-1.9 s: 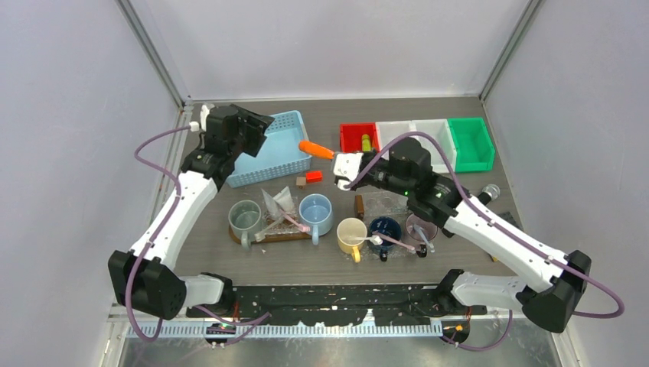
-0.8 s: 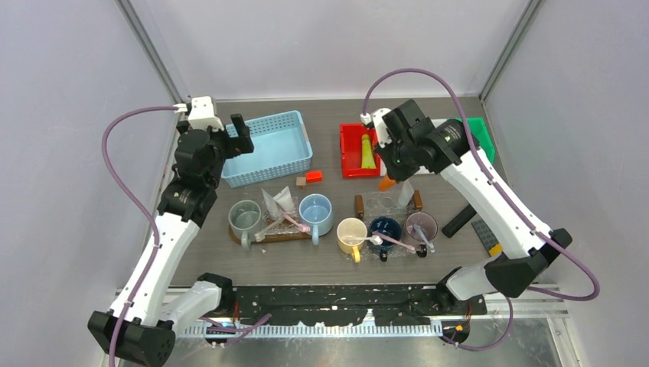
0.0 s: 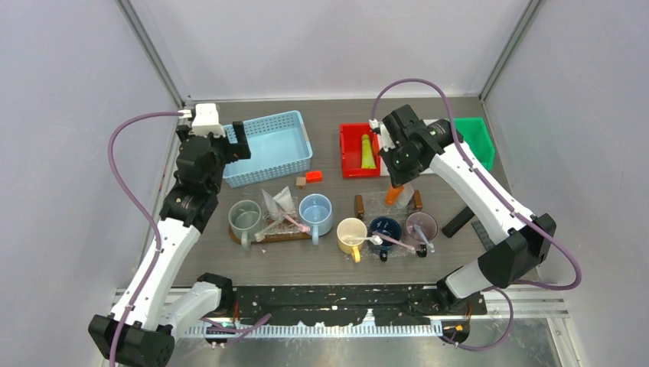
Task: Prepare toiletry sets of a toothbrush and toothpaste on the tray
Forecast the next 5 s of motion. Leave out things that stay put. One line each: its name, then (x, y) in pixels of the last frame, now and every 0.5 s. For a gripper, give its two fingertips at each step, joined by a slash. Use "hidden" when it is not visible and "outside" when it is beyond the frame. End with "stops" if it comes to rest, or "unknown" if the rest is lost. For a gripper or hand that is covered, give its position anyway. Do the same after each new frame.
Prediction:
lime green toothpaste tube: (367, 152) (367, 152) (367, 152) (367, 152) (367, 152) (367, 152) (367, 152) (367, 152) (364, 149) (359, 138) (331, 142)
robot's left gripper: (207, 134)/(242, 132) (207, 134)/(242, 132) (206, 135)/(241, 132) (205, 134)/(241, 132) (205, 135)/(241, 132) (204, 135)/(240, 132) (204, 134)/(240, 131) (204, 134)/(240, 131) (205, 133)/(241, 131) (223, 133)/(256, 130) (272, 129)/(295, 121)
robot's right gripper: (396, 185)/(396, 185) (393, 187)/(393, 187) (390, 192)/(392, 191) (386, 192)/(394, 189) (378, 154)/(393, 149) (360, 150)/(374, 146) (358, 155)/(371, 152) (361, 158)/(371, 155) (357, 157)/(365, 154) (355, 135)/(364, 133) (332, 151)/(340, 146)

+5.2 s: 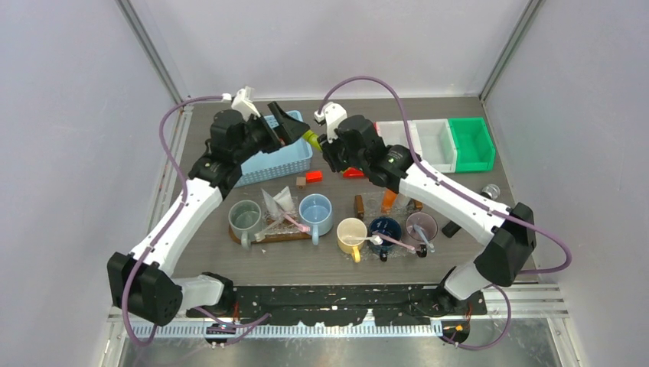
lime green toothpaste tube: (319, 145) (319, 144) (319, 145) (317, 144) (312, 139) (305, 133) (306, 133) (308, 134) (319, 138) (345, 148) (365, 163)
robot's left gripper: (287, 134)/(307, 125) (302, 130)/(313, 122) (306, 130)/(310, 126) (305, 125)/(308, 122) (292, 128)/(294, 122) (283, 123)/(283, 117) (286, 123)/(286, 117) (288, 121)/(287, 114) (286, 127)/(286, 117) (250, 126)/(266, 110) (207, 132)/(241, 124)
robot's right gripper: (326, 155)/(333, 150) (320, 152)/(326, 147) (321, 153)/(326, 148) (316, 153)/(320, 149) (312, 148)/(324, 137) (321, 163)/(334, 143) (320, 152)/(333, 131) (325, 144)/(327, 141) (332, 142)/(332, 142) (361, 144)/(361, 144) (379, 169)/(379, 169)

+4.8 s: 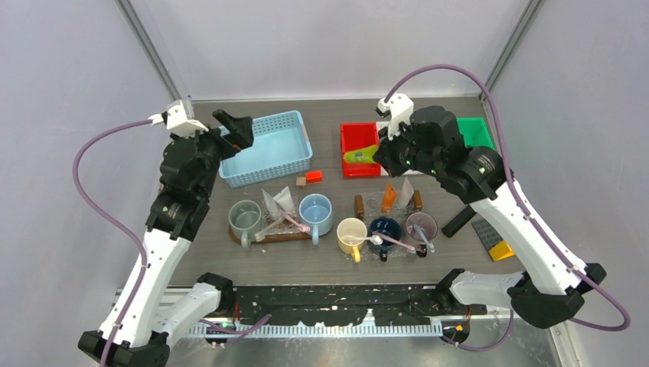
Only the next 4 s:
lime green toothpaste tube: (362, 155) (370, 176) (375, 190) (374, 193) (373, 197) stops
robot's left gripper: (219, 128)/(249, 117) (195, 149)/(232, 144) (175, 159)/(213, 151) (172, 160)/(210, 151) (171, 160)/(209, 151) (168, 161)/(207, 151) (155, 162)/(197, 153) (127, 184)/(172, 172) (112, 205)/(157, 190)
robot's right gripper: (375, 156)/(375, 156) (380, 179)/(380, 179) (379, 186)/(379, 186) (376, 191)/(376, 191) (374, 194)/(376, 193) (367, 195)/(383, 187) (395, 148)/(430, 145) (472, 147)/(510, 162) (518, 175)/(554, 198)

